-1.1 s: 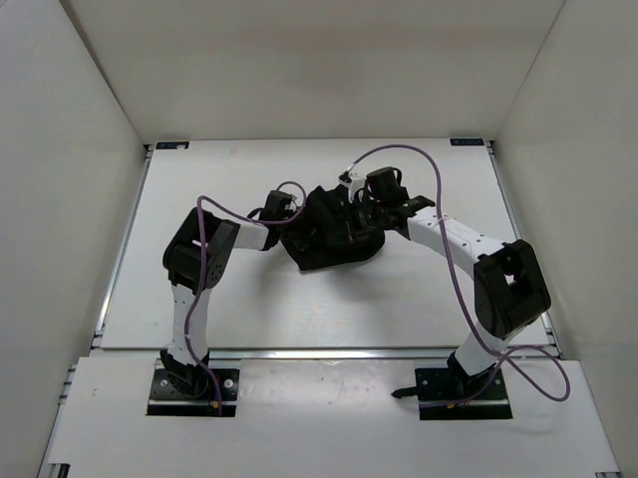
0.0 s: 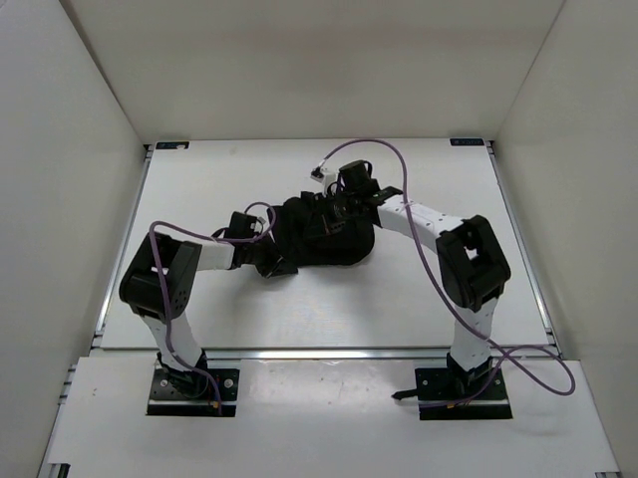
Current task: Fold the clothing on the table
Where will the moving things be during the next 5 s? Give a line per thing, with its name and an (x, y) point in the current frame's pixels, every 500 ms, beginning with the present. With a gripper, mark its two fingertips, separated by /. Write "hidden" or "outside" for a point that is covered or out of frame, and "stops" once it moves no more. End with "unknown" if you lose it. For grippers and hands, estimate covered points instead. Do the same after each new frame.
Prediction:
black pleated skirt: (323, 232) (324, 228) (327, 228) (320, 227) (316, 227) (318, 226) (311, 218) (301, 214) stops
robot's left gripper: (296, 270)/(296, 270) (293, 263)/(293, 263) (296, 238)/(309, 221) (296, 250)/(305, 228) (290, 234)/(294, 211) (296, 240)/(304, 225) (287, 214)/(287, 214) (276, 204)/(276, 204) stops
robot's right gripper: (304, 236)/(305, 236) (295, 211)/(314, 207) (360, 216)/(372, 216) (356, 234)/(361, 235) (352, 233)/(357, 233) (350, 233)/(355, 233) (350, 233)/(355, 233) (332, 237)/(357, 230) (315, 259)/(344, 248) (309, 236)/(340, 234) (315, 238)/(319, 238)

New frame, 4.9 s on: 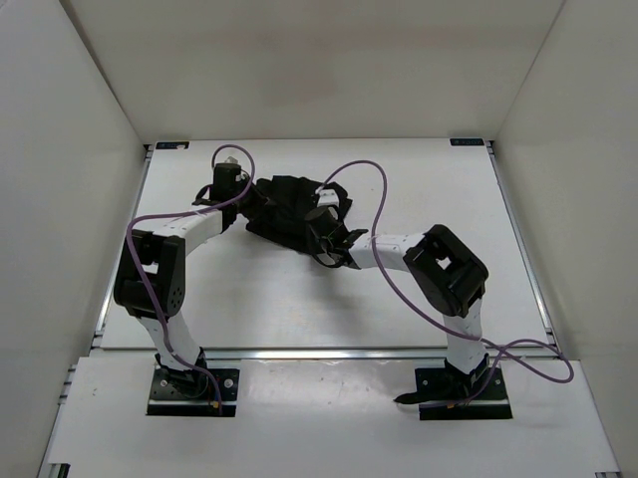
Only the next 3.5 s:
black pleated skirt: (296, 212) (321, 217) (318, 218) (323, 217) stops
robot's left gripper: (275, 204)/(275, 204) (282, 208)/(282, 208) (281, 216)/(281, 216) (266, 205)/(279, 195) (323, 213)/(323, 213) (319, 243)/(319, 243) (275, 185)/(299, 178) (231, 227)/(263, 224)
robot's right gripper: (311, 240)/(320, 239) (355, 234)/(360, 233) (340, 242)/(369, 231) (375, 189)/(377, 189) (339, 210)/(340, 210) (343, 229)/(344, 229) (345, 175)/(372, 176) (395, 211)/(429, 214)

